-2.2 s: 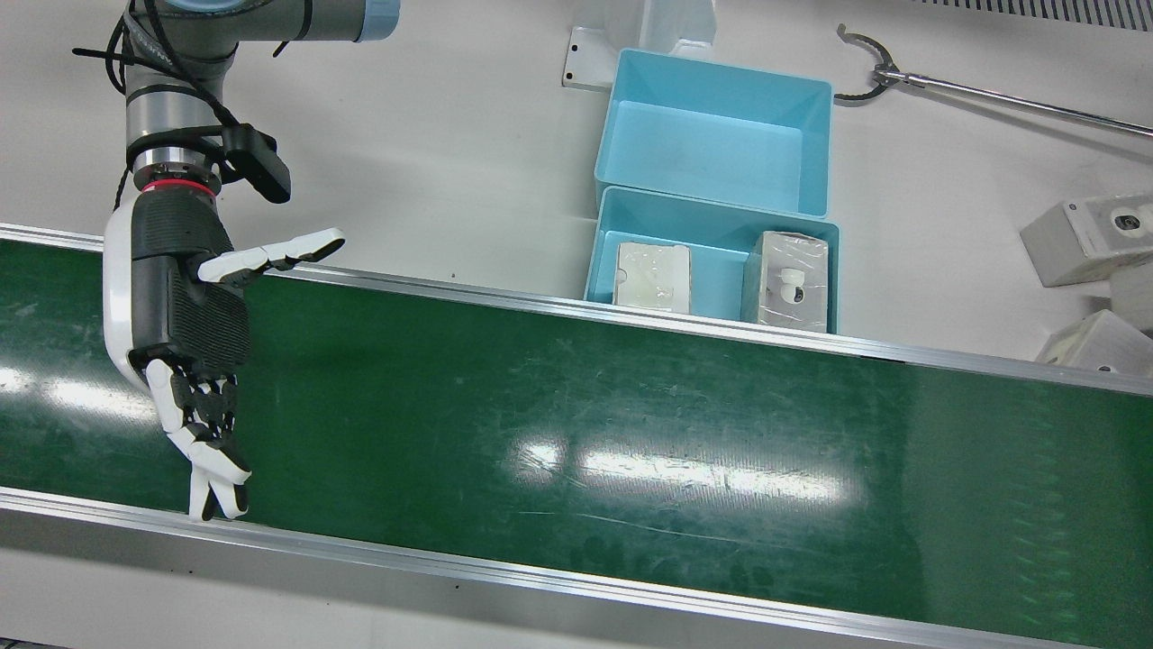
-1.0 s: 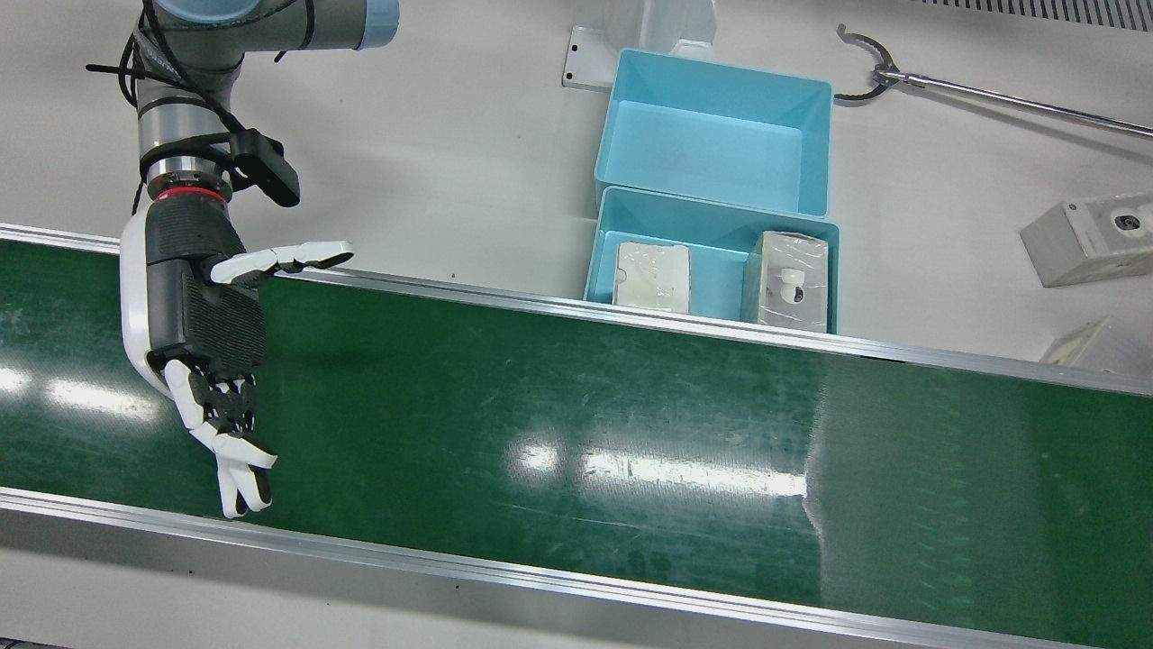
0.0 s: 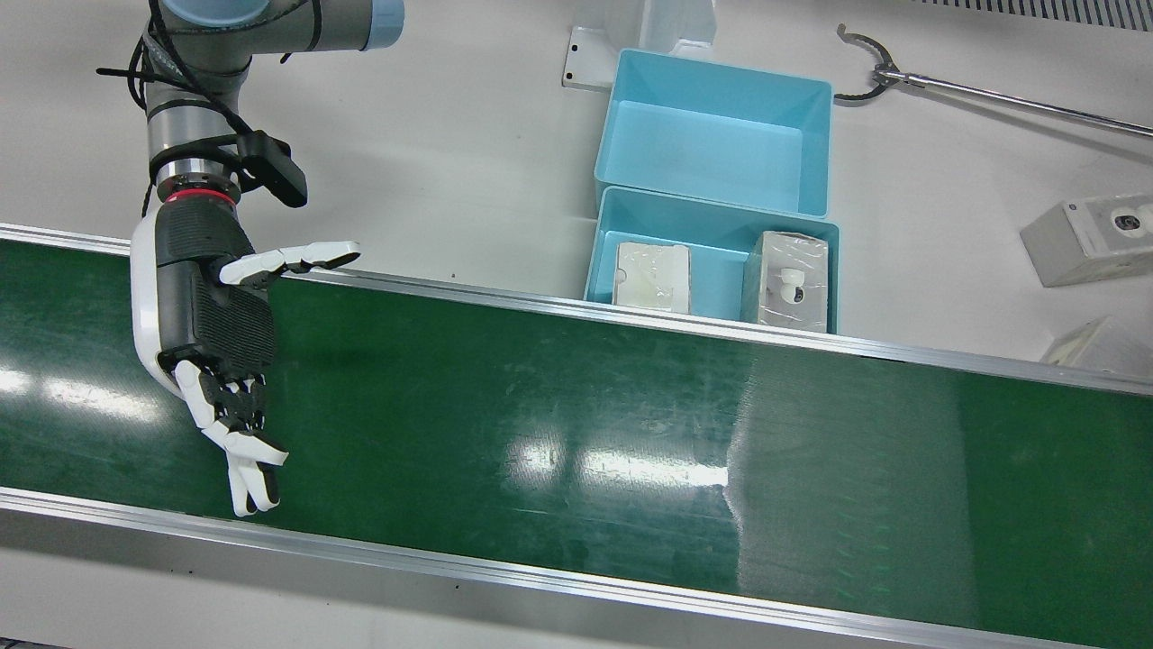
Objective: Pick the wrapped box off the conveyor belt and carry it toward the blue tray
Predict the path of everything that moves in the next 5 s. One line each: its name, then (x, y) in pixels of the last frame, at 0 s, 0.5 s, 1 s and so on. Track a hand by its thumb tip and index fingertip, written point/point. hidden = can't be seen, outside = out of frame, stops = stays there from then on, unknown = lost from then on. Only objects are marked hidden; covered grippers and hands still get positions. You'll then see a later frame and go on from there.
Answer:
plastic-wrapped white box: hidden hidden hidden (1146, 499) (1125, 492) (1104, 484) (1084, 476) (1048, 470) (1009, 463) (966, 456) (921, 450)
five-fingered robot hand: (358, 251)/(286, 456) (358, 250)/(286, 455) (357, 249)/(286, 454) (357, 249)/(286, 453) (357, 248)/(288, 452) (358, 248)/(290, 451) (358, 247)/(292, 451) (360, 263)/(291, 458) (360, 296)/(298, 452) (363, 318)/(306, 446) (371, 299)/(304, 454)

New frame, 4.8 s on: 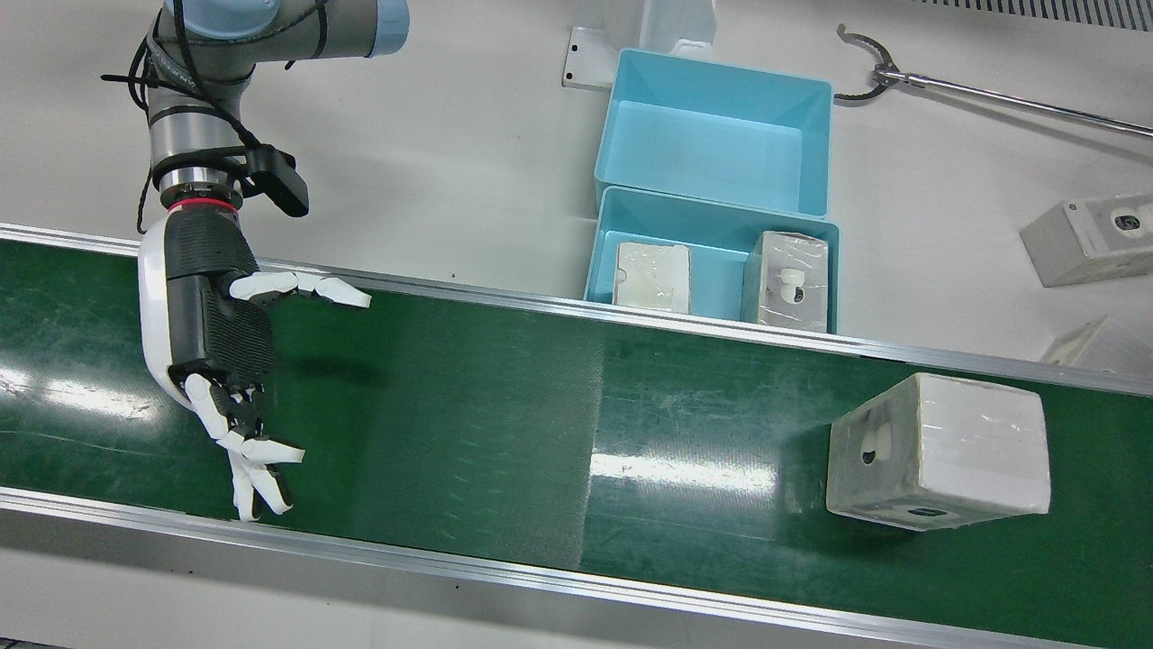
plastic-wrapped white box: (937, 452) (891, 446) (846, 439) (801, 433) (755, 426) (710, 420) (664, 413) (614, 406) (564, 399) (515, 392) (470, 385)
five-fingered robot hand: (369, 301)/(303, 454) (374, 294)/(307, 454) (379, 288)/(311, 454) (384, 281)/(315, 454) (384, 281)/(315, 457) (385, 281)/(314, 459) (388, 281)/(316, 461) (400, 280)/(334, 458) (412, 278)/(352, 455) stops

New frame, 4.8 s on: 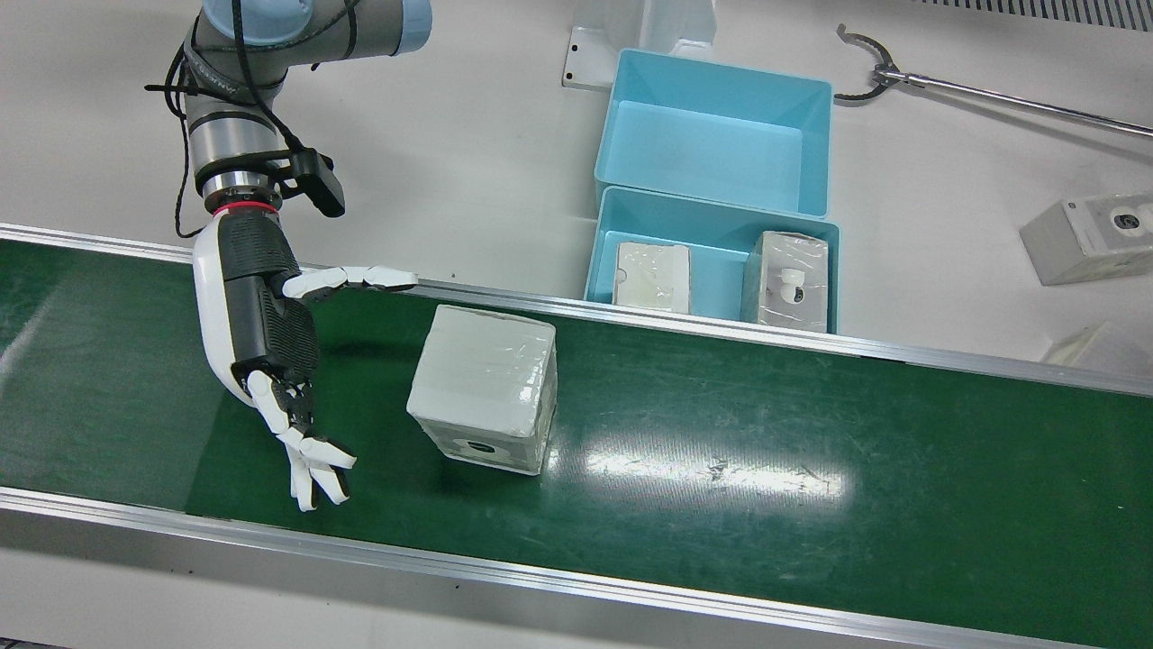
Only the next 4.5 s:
plastic-wrapped white box: (483, 388) (444, 381) (405, 374) (367, 368) (472, 300) (580, 240) (685, 222) (790, 205) (772, 219) (748, 236)
five-fingered robot hand: (416, 279)/(355, 462) (411, 287)/(366, 456) (405, 295)/(378, 451) (400, 303)/(389, 445) (474, 240)/(482, 363) (555, 186)/(579, 291) (664, 175)/(692, 277) (773, 165)/(804, 262) (772, 176)/(800, 272) (766, 188)/(791, 284)

